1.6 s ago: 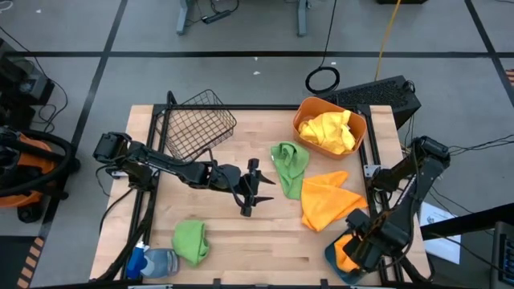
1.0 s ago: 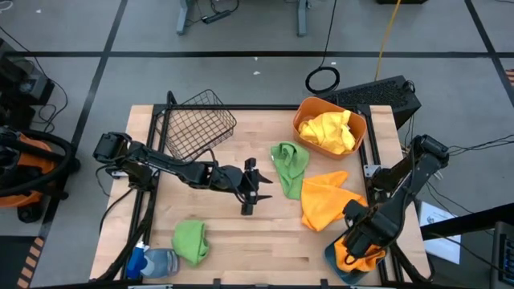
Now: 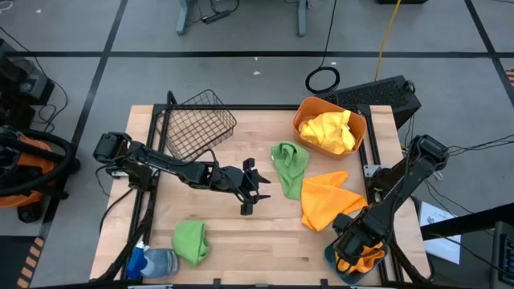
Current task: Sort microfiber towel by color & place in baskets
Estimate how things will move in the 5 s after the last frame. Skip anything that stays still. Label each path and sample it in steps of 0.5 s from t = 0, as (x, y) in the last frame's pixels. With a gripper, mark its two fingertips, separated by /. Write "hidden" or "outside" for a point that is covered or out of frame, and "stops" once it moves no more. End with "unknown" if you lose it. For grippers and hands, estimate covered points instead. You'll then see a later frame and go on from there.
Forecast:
orange microfiber towel: (328, 200) (328, 200) (329, 199) (326, 199) (311, 202) (297, 202) (289, 198) (282, 195) (278, 192) stops
robot's left gripper: (270, 183)/(270, 196) (270, 183)/(270, 196) (270, 183)/(270, 196) (270, 183)/(270, 196) (271, 183)/(270, 196) (278, 182)/(277, 197) (275, 187)/(274, 203) (273, 182)/(274, 199) (275, 174)/(279, 198) (280, 177)/(280, 199) (280, 194)/(280, 195)
robot's right gripper: (356, 245)/(360, 237) (345, 215)/(355, 203) (320, 200)/(328, 189) (319, 199)/(325, 193) (312, 198)/(312, 198) (306, 196)/(306, 196) (300, 190)/(300, 190) (287, 197)/(287, 196) (282, 189)/(283, 188) (277, 189)/(277, 188) (282, 194)/(284, 186)

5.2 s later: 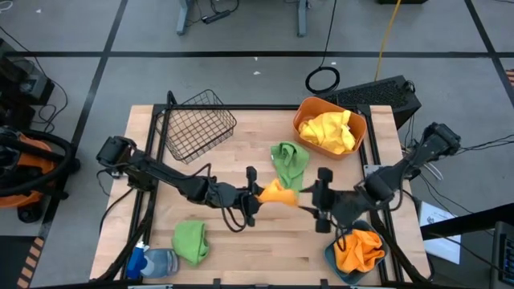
orange microfiber towel: (278, 194) (279, 200) (276, 210) (274, 220) (280, 219) (317, 235) (362, 259) (357, 255) (357, 257) (357, 261) (357, 262)
robot's left gripper: (277, 194)/(277, 195) (279, 202)/(279, 203) (277, 216)/(277, 217) (276, 218)/(275, 219) (279, 206)/(274, 220) (279, 201)/(273, 220) stops
robot's right gripper: (298, 205)/(299, 192) (291, 212)/(293, 189) (276, 218)/(272, 197) (269, 218)/(268, 212) (274, 211)/(274, 209) (313, 229)/(312, 227) (354, 243)/(354, 241) (353, 241)/(354, 240) (348, 243)/(350, 239) (347, 254)/(350, 246) (351, 255)/(354, 245)

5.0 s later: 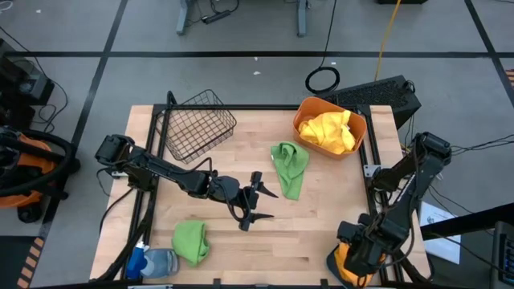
robot's right gripper: (351, 255)/(354, 245) (360, 253)/(364, 243) (367, 259)/(371, 249) (370, 256)/(375, 242) (372, 255)/(378, 239) (380, 251)/(385, 239) (373, 251)/(374, 246) (367, 252)/(367, 251) (362, 246)/(362, 246) (362, 251)/(362, 251) (370, 263)/(370, 263)

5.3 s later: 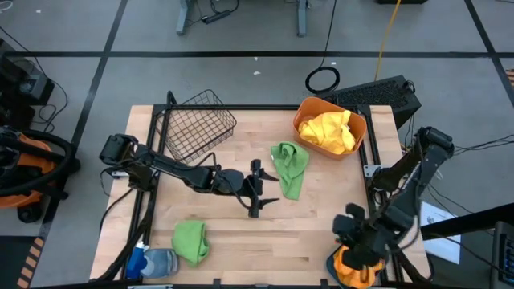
green microfiber towel: (290, 167) (290, 167) (290, 165) (290, 162) (292, 163) (287, 183) (288, 185) (287, 184) (276, 181) (251, 162) (222, 136)
robot's left gripper: (280, 181)/(279, 199) (271, 156)/(277, 171) (253, 160)/(259, 175) (252, 161)/(258, 177) (252, 165)/(257, 181) (255, 169)/(259, 185) (263, 174)/(266, 190) (266, 177)/(265, 193) (270, 169)/(269, 186) (264, 171)/(263, 172) (235, 133)/(235, 134)
robot's right gripper: (338, 241)/(338, 241) (293, 175)/(294, 173) (285, 168)/(294, 159) (281, 169)/(294, 159) (289, 168)/(290, 168) (286, 177)/(286, 177) (293, 178)/(293, 178) (291, 177)/(291, 177) (275, 178)/(275, 178) (262, 172)/(262, 172) (267, 156)/(272, 147)

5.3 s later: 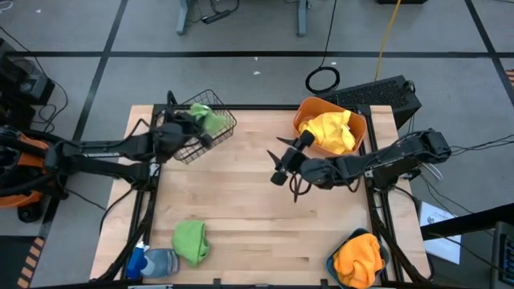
light green microfiber towel: (190, 242) (190, 242) (190, 242) (190, 242) (190, 242) (190, 243) (190, 245) (195, 246) (210, 232) (226, 213) (245, 184)
robot's left gripper: (206, 113)/(206, 114) (200, 111)/(207, 115) (207, 116)/(219, 126) (213, 191)/(210, 206) (202, 210)/(201, 227) (200, 216)/(199, 234) (194, 228)/(190, 243) (201, 235)/(199, 239) (209, 229)/(208, 230) (229, 201)/(229, 202) (245, 181)/(245, 182)
robot's right gripper: (269, 150)/(277, 138) (265, 149)/(273, 138) (263, 156)/(270, 145) (261, 165)/(267, 153) (262, 165)/(267, 153) (261, 167)/(266, 155) (261, 168)/(266, 155) (261, 167)/(266, 155) (261, 167)/(266, 155) (265, 195)/(266, 183) (265, 194)/(267, 181)

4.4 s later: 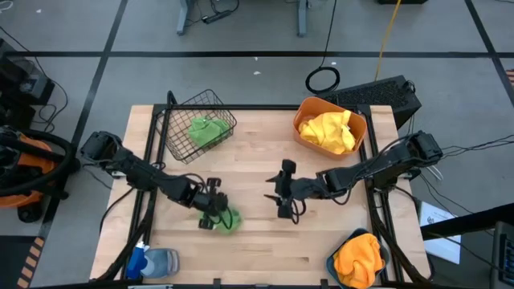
light green microfiber towel: (222, 218) (245, 189) (248, 170) (256, 171) (256, 171) (255, 174) (251, 174) (250, 174) (248, 175) (248, 176) (247, 182)
robot's left gripper: (223, 206)/(223, 207) (244, 185)/(244, 187) (246, 165)/(247, 166) (253, 168)/(253, 169) (255, 169)/(255, 170) (258, 172)/(258, 174) (256, 173)/(257, 175) (255, 177)/(256, 179) (243, 172)/(249, 189) (234, 173)/(240, 189) (240, 182)/(243, 199)
robot's right gripper: (264, 193)/(266, 180) (266, 194)/(268, 181) (265, 189)/(268, 176) (263, 187)/(266, 175) (263, 186)/(266, 173) (257, 188)/(260, 175) (243, 187)/(247, 175) (244, 188)/(247, 176) (246, 179)/(247, 178) (244, 186)/(244, 185) (243, 191)/(244, 190)

